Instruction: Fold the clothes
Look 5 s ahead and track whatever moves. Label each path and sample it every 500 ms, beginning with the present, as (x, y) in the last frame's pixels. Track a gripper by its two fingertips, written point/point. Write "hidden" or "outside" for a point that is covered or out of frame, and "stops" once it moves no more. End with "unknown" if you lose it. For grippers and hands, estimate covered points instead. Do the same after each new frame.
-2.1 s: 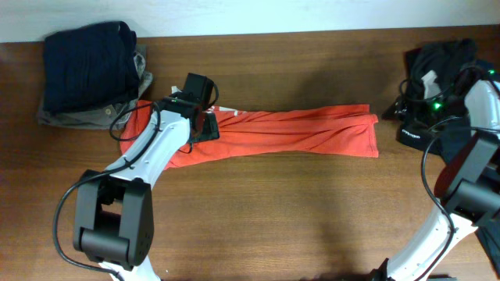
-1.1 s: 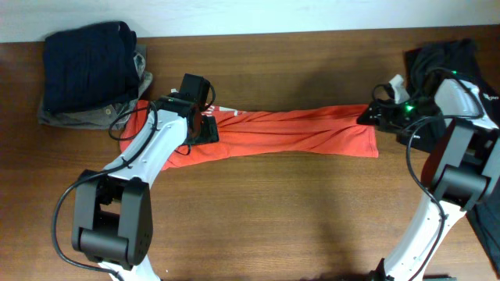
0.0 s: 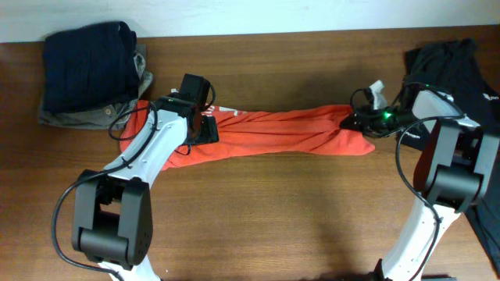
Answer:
red T-shirt: (248, 133) (259, 136) (270, 139) (275, 140) (271, 140) (267, 139) stops
robot's right gripper: (339, 128)/(348, 132) (337, 134)/(338, 135) (379, 142)/(380, 142) (369, 129)/(370, 129) (338, 134)/(349, 132) (329, 126)/(350, 124) (364, 84)/(392, 91) (369, 134)/(369, 134) (344, 136)/(346, 137) (325, 131)/(325, 131) (335, 108)/(338, 109)

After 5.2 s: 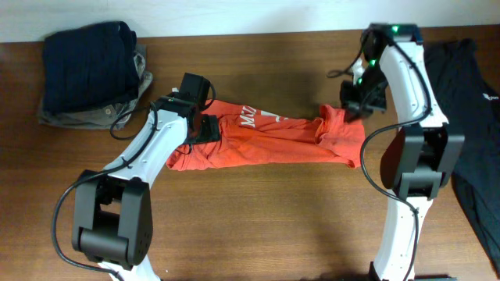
red T-shirt: (263, 139) (263, 139) (263, 139) (263, 139) (263, 139) (263, 139) (260, 140) (270, 139) (278, 140) (269, 140) (265, 139)
robot's right gripper: (345, 123)/(347, 124) (320, 159)/(321, 160) (323, 135)/(337, 138) (369, 106)/(398, 118) (359, 127)/(376, 138) (350, 133)/(364, 143) (347, 142)/(350, 144) (366, 134)/(367, 135) (364, 136)/(365, 136) (353, 139)/(354, 139) (329, 135)/(330, 135)

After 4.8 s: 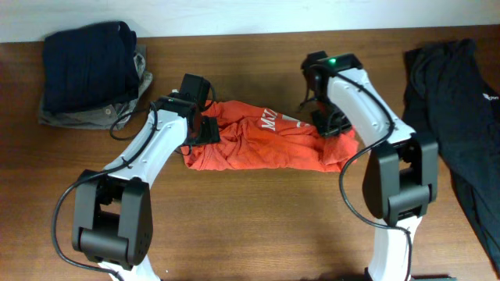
red T-shirt: (266, 140) (262, 139) (261, 138) (261, 138) (259, 138) (256, 137) stops
robot's right gripper: (339, 134)/(340, 134) (315, 142)/(316, 141) (286, 141)/(299, 138) (323, 127)/(331, 126) (305, 158)/(305, 158) (294, 142)/(294, 142) (303, 123)/(305, 124) (300, 123)/(304, 124) (302, 120)/(306, 123) (303, 123)/(303, 123) (293, 161)/(293, 161)

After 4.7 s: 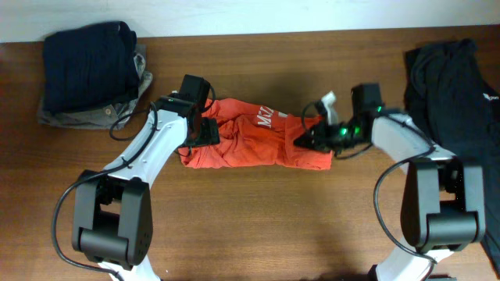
red T-shirt: (255, 137) (255, 137) (255, 137) (253, 137) (253, 137) (253, 137) (253, 137) (255, 137) (255, 137) (247, 140) (237, 142)
robot's left gripper: (172, 143)/(207, 137) (172, 143)/(207, 137) (178, 144)/(213, 139) (163, 139)/(196, 132) (161, 130)/(189, 124) (166, 131)/(192, 126) (181, 128)/(202, 125) (202, 134)/(222, 133) (212, 134)/(225, 134) (210, 140)/(212, 140) (157, 140)/(159, 140)
robot's right gripper: (295, 145)/(295, 145) (292, 162)/(292, 162) (297, 132)/(299, 133) (300, 132)/(319, 136) (301, 141)/(320, 142) (301, 142)/(320, 143) (301, 143)/(320, 144) (301, 143)/(320, 144) (301, 144)/(320, 145) (304, 149)/(324, 149) (307, 153)/(329, 153)

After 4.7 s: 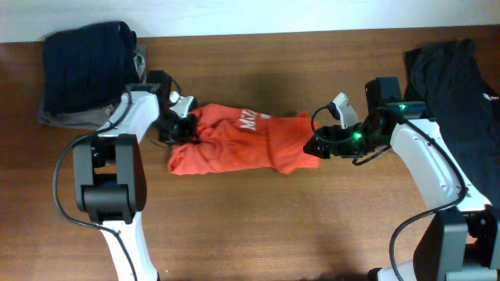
red T-shirt: (244, 141) (232, 142) (220, 142) (226, 142) (235, 143) (239, 142) stops
robot's left gripper: (194, 142)/(197, 142) (152, 131)/(154, 131) (177, 128)/(181, 129) (208, 131)/(211, 132) (225, 119)/(230, 120) (244, 116)/(252, 119) (222, 92)/(260, 101) (123, 100)/(165, 89) (127, 122)/(167, 112) stops
robot's right gripper: (306, 150)/(327, 150) (307, 156)/(329, 156) (304, 169)/(327, 171) (306, 169)/(329, 172) (307, 178)/(330, 182) (306, 178)/(330, 181) (304, 176)/(325, 180) (276, 114)/(299, 119) (251, 136)/(272, 143) (253, 135)/(267, 141) (256, 137)/(257, 138)

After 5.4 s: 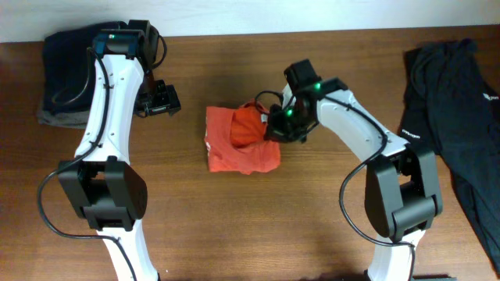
red T-shirt: (243, 139) (264, 142) (270, 142) (273, 143) (273, 143) (273, 143) (273, 143) (275, 140) (280, 137) (285, 136) (290, 135)
robot's left gripper: (130, 124)/(169, 114) (130, 124)/(169, 114) (130, 124)/(169, 114) (130, 121)/(169, 110) (132, 125)/(170, 115) (134, 131)/(172, 122) (135, 131)/(172, 121) (135, 131)/(172, 121) (135, 130)/(172, 121) (135, 130)/(172, 121) (146, 132)/(183, 124)
robot's right gripper: (268, 136)/(268, 136) (293, 137)/(294, 137) (307, 140)/(330, 143) (280, 99)/(300, 98) (255, 123)/(270, 121) (251, 121)/(266, 119) (255, 123)/(260, 123) (261, 112)/(261, 112) (281, 105)/(281, 105) (306, 123)/(322, 122) (317, 118)/(334, 120)

